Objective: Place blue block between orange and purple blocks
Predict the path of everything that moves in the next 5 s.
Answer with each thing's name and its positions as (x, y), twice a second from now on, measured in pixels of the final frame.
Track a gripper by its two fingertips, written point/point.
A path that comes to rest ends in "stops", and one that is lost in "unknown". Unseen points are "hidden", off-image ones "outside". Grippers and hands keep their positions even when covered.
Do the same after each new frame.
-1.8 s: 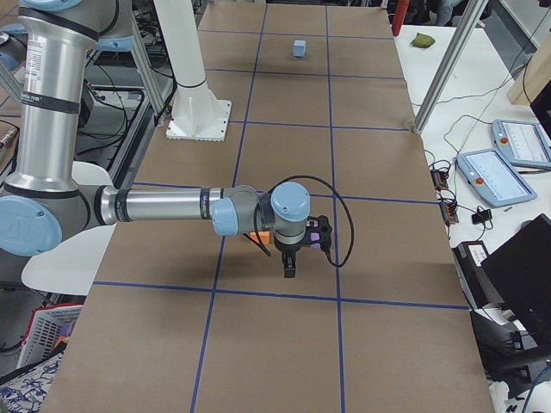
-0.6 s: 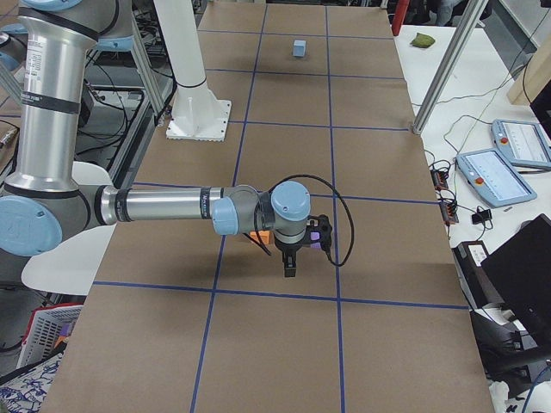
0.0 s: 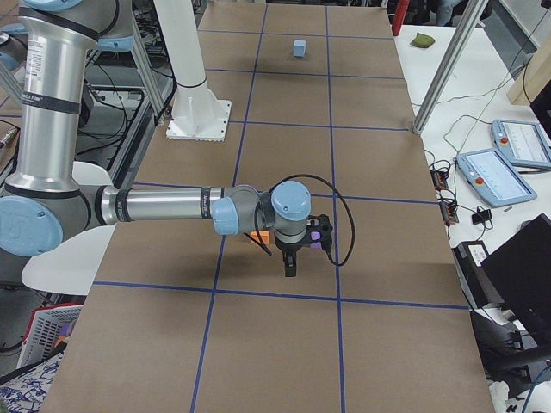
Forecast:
light blue block: (299, 48) (299, 48) (299, 48) (299, 48) (299, 48) (299, 53) (299, 67) (299, 83) (298, 113) (299, 121) hidden
robot's left gripper: outside/(301, 4) (305, 19)/(300, 25) (305, 35)/(301, 40) (302, 43)/(299, 48) (299, 48)/(296, 55) (298, 50)/(296, 55) (299, 53)/(298, 59) (296, 89)/(296, 95) (296, 116)/(296, 123) (298, 117)/(298, 128) (304, 95)/(302, 107)
robot's right gripper: (287, 242)/(289, 270) (288, 241)/(290, 270) (287, 241)/(290, 270) (287, 242)/(290, 270) (287, 242)/(289, 271) (287, 242)/(289, 271) (287, 242)/(289, 271) (287, 242)/(289, 270) (287, 242)/(289, 270) (287, 241)/(290, 269) (300, 221)/(306, 248)

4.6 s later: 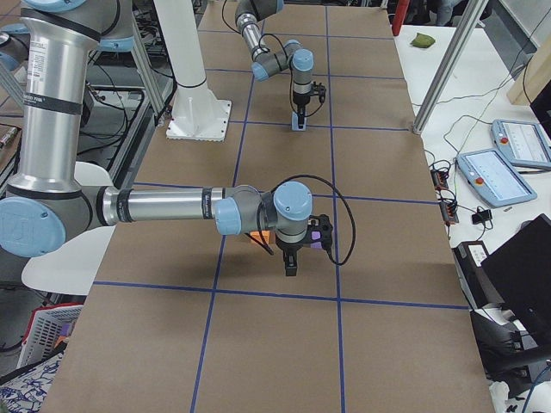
light blue block: (299, 121) hidden hidden hidden hidden (299, 121) (299, 121) (299, 121) (299, 121) (301, 119) (302, 148)
robot's left gripper: (298, 116)/(298, 128) (304, 90)/(302, 102) (312, 41)/(306, 52) (317, 3)/(309, 11) outside outside outside stops
robot's right gripper: (287, 240)/(290, 268) (304, 216)/(309, 243) (317, 165)/(322, 189) (313, 128)/(315, 149) (303, 104)/(305, 121) (298, 98)/(299, 111) (296, 108)/(297, 120) (297, 111)/(298, 124) (296, 117)/(297, 129) (298, 117)/(299, 125) (303, 121)/(305, 130)

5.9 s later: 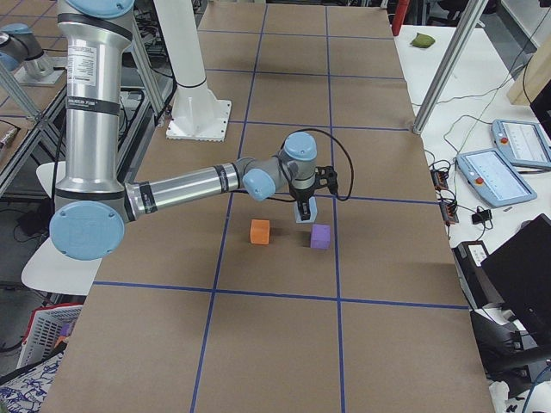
light blue block: (305, 210) (297, 219) (293, 228) (291, 235) stops
robot's right gripper: (302, 201)/(305, 215) (295, 214)/(295, 229) (290, 223)/(290, 237) (288, 226)/(288, 244) (289, 218)/(290, 240) (292, 234)/(296, 259) (284, 239)/(288, 267) (281, 242)/(284, 270) stops

